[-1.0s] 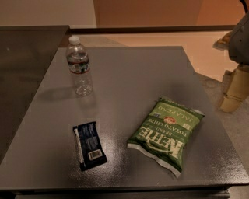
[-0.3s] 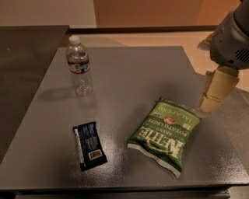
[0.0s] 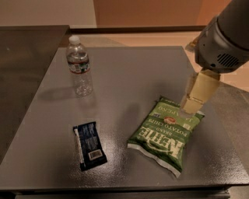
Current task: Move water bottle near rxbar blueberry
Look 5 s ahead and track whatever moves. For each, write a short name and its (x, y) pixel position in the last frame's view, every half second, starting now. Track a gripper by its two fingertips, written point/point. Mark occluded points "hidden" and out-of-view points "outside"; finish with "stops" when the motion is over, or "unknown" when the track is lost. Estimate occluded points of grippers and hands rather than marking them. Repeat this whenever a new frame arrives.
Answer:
robot gripper: (184, 115)/(187, 48) (161, 113)/(170, 49) (140, 108)/(154, 47) (124, 101)/(138, 47) (108, 95)/(122, 46) (94, 89)/(109, 44) (85, 83)/(100, 42) (79, 83)/(93, 42) (74, 82)/(86, 43) (71, 79)/(80, 49) (72, 75)/(79, 52)

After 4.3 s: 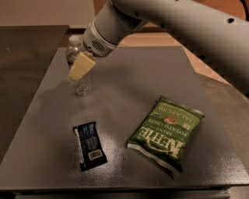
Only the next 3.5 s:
clear water bottle: (79, 66) (79, 67) (79, 67) (81, 69) (87, 77) (91, 85) (91, 90) (91, 93)
robot gripper: (71, 80)/(80, 47) (72, 77)/(79, 51) (72, 73)/(79, 55) (74, 72)/(81, 58) (81, 80)/(87, 65) (85, 89)/(91, 73) (85, 94)/(91, 79) (85, 98)/(91, 82)

